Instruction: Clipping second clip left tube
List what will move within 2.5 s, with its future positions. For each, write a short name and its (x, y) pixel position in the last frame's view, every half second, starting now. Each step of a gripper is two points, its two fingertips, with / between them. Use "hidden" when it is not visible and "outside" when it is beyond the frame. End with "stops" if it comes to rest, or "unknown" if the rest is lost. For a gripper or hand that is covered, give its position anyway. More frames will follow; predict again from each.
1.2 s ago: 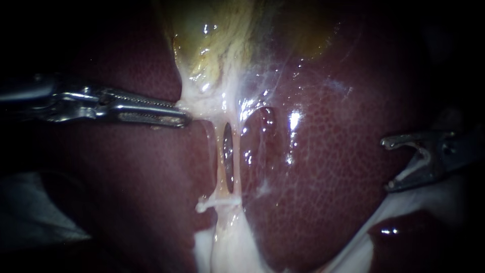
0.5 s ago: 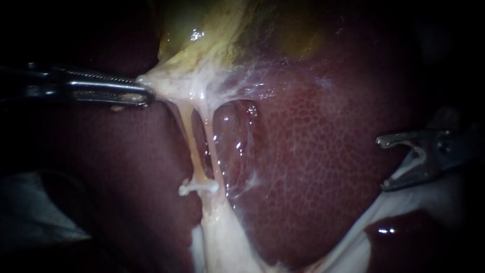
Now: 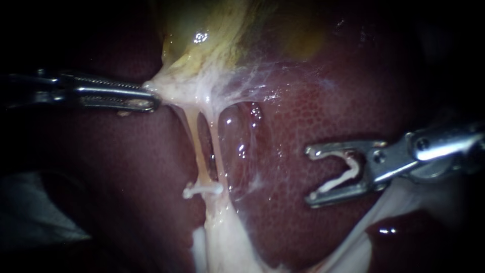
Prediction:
white plastic clip: (338, 171) (276, 185) (239, 184) (230, 180) (214, 187) (198, 195)
closed white plastic clip: (202, 190) (204, 190) (204, 190) (205, 190) (199, 195) (194, 200)
right gripper: (307, 151)/(308, 202) (249, 166)/(246, 215) (217, 166)/(209, 209) (211, 165)/(204, 205) (193, 172)/(187, 212) (175, 180)/(170, 220)

